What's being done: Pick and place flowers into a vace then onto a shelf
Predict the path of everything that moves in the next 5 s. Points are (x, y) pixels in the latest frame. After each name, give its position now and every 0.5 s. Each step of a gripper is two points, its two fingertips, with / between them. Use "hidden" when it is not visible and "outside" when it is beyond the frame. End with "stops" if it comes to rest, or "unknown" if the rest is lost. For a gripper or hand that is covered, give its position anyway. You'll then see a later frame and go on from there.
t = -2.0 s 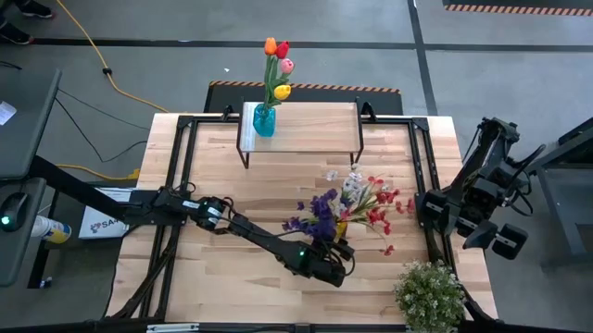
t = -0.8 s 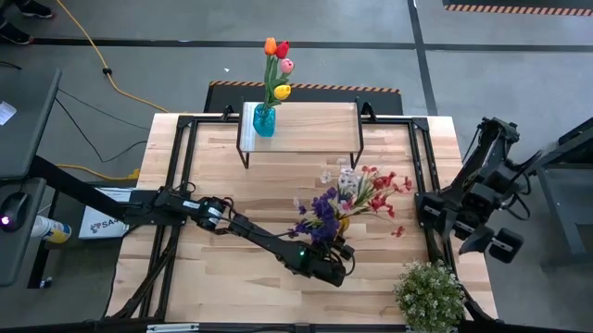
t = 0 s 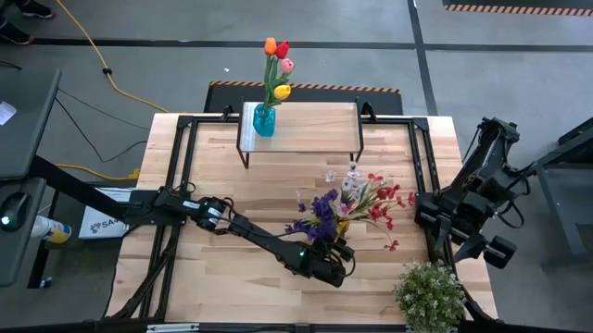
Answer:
robot's left gripper: (333, 216)/(345, 224) (337, 216)/(349, 224) (337, 216)/(352, 227) (335, 215)/(353, 228) (336, 216)/(354, 229) (337, 216)/(354, 230) (337, 218)/(354, 232) stops
robot's right gripper: (451, 261)/(437, 254) (437, 261)/(425, 253) (434, 262)/(422, 253) stops

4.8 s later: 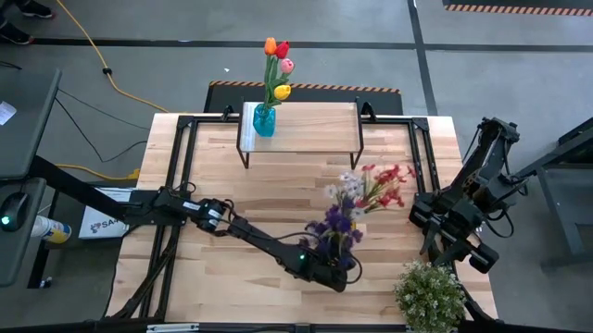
robot's left gripper: (337, 219)/(353, 234) (334, 217)/(350, 232) (331, 218)/(346, 233) (327, 226)/(341, 243) (336, 225)/(351, 242) (335, 220)/(351, 237) (331, 222)/(347, 239) (330, 217)/(346, 232) (334, 215)/(352, 229) (335, 210)/(353, 223) (337, 208)/(354, 222)

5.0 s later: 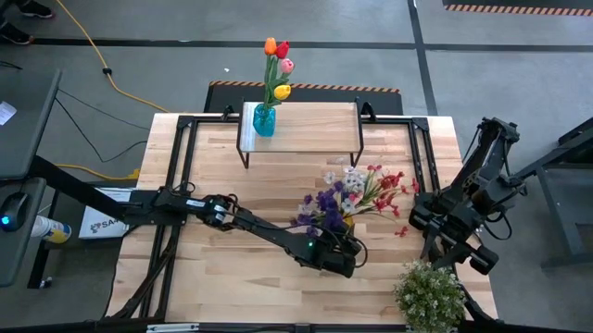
yellow glass vase: (342, 225) (343, 225) (343, 225) (344, 226) (344, 227) (344, 227) (344, 228) (345, 230) (347, 216) (350, 198) (352, 180)
purple, white and red bouquet: (355, 199) (355, 197) (357, 199) (359, 201) (360, 201) (361, 201) (361, 202) (363, 203) (364, 185) (364, 161) (364, 137)
robot's left gripper: (337, 208)/(354, 222) (336, 209)/(354, 222) (339, 210)/(354, 222) (340, 211)/(355, 222) (343, 212)/(353, 220) (343, 212)/(354, 220) (342, 213)/(354, 221) (346, 212)/(357, 221) (348, 207)/(360, 216) (346, 191)/(359, 199) (344, 158)/(358, 165)
robot's right gripper: (433, 268)/(421, 260) (433, 268)/(421, 260) (428, 273)/(417, 265) (428, 273)/(417, 265) (429, 275)/(418, 266) (431, 276)/(419, 267) (430, 275)/(419, 267) (431, 276)/(420, 268) (432, 276)/(420, 268) (442, 267)/(430, 259) (441, 244)/(430, 235)

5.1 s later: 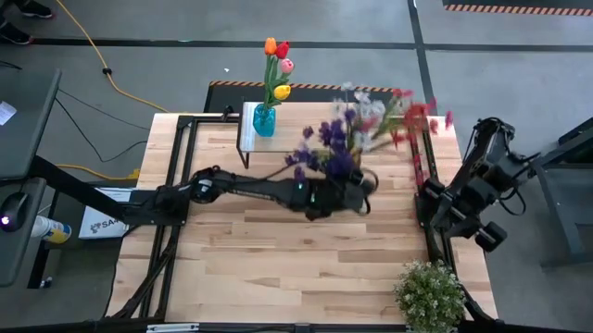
yellow glass vase: (352, 177) (349, 158) (346, 139) (344, 128) stops
purple, white and red bouquet: (364, 132) (361, 114) (358, 95) (356, 85) (355, 88) stops
robot's left gripper: (343, 148)/(358, 155) (336, 118)/(351, 122) (338, 112)/(352, 115) (336, 112)/(350, 116) (335, 113)/(349, 117) (336, 117)/(350, 121) (334, 117)/(352, 122) stops
robot's right gripper: (440, 239)/(429, 230) (435, 224)/(426, 214) (431, 221)/(423, 211) stops

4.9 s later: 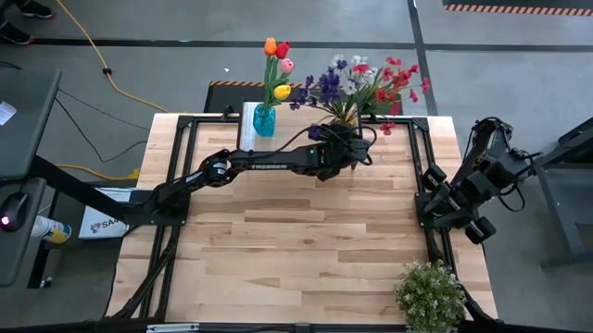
robot's left gripper: (335, 118)/(353, 124) (334, 119)/(353, 124) (333, 117)/(356, 125) (336, 120)/(359, 129) (338, 127)/(361, 137) (348, 144)/(372, 157) (350, 184)/(374, 204) (311, 222)/(336, 248) (286, 245)/(305, 270) (271, 221)/(293, 236) (275, 197)/(298, 206)
robot's right gripper: (430, 224)/(422, 215) (430, 224)/(422, 215) (430, 224)/(422, 215) (430, 224)/(422, 215) (430, 224)/(421, 214) (427, 219)/(420, 209) (426, 217)/(418, 207) (425, 218)/(418, 208) (425, 233)/(417, 224) (417, 222)/(411, 212) (411, 220)/(406, 210)

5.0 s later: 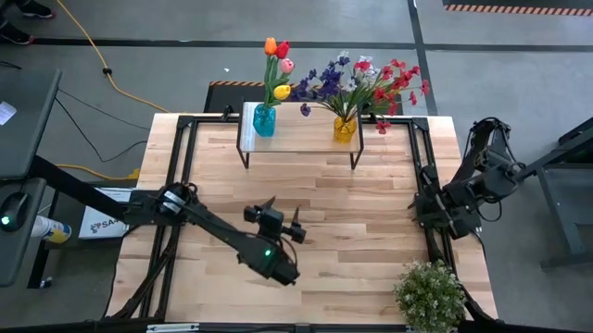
robot's left gripper: (275, 197)/(298, 206) (277, 186)/(301, 193) (249, 174)/(273, 179) (218, 161)/(240, 164) (204, 157)/(224, 161) (200, 159)/(218, 161) (206, 156)/(221, 160) (203, 151)/(221, 159) (225, 152)/(239, 163) (231, 156)/(243, 168) (233, 157)/(244, 171)
robot's right gripper: (411, 220)/(406, 210) (408, 217)/(403, 208) (417, 207)/(412, 199) (418, 205)/(413, 196) (415, 198)/(412, 188) (416, 198)/(412, 188) (414, 194)/(411, 184) (414, 195)/(411, 185) (416, 198)/(412, 189) (406, 206)/(403, 196) (406, 225)/(401, 216)

